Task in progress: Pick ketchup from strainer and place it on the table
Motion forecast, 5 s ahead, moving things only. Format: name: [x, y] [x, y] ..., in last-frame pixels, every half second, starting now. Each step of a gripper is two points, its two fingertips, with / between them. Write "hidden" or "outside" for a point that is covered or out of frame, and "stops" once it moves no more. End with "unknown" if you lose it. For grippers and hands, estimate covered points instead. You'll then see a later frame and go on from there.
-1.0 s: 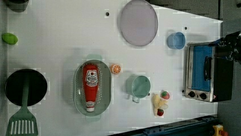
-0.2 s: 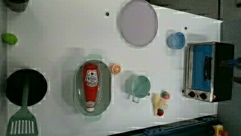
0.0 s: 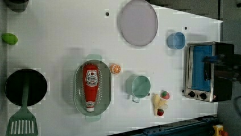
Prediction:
red ketchup bottle: [91, 86] [91, 86] [91, 86] [91, 86] [91, 86] [91, 86] [91, 87] [102, 86] [124, 79] [153, 68] [181, 59]
robot gripper: [204, 59]/[217, 59] [146, 77]/[159, 77] [105, 95]/[118, 95] [92, 94]/[105, 94] [86, 89]/[99, 89] [84, 85]/[97, 85] [84, 85]/[96, 85] [95, 82]/[107, 83] [118, 74]/[130, 76] [146, 64]/[159, 65] [174, 55]/[187, 56]

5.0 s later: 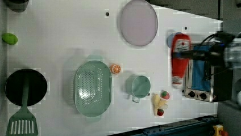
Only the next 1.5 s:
red ketchup bottle: [180, 58] [196, 63] [184, 69] [166, 74]
robot gripper: [172, 55]/[186, 56] [190, 58]/[202, 59] [178, 64]/[190, 65] [161, 69]/[172, 70]

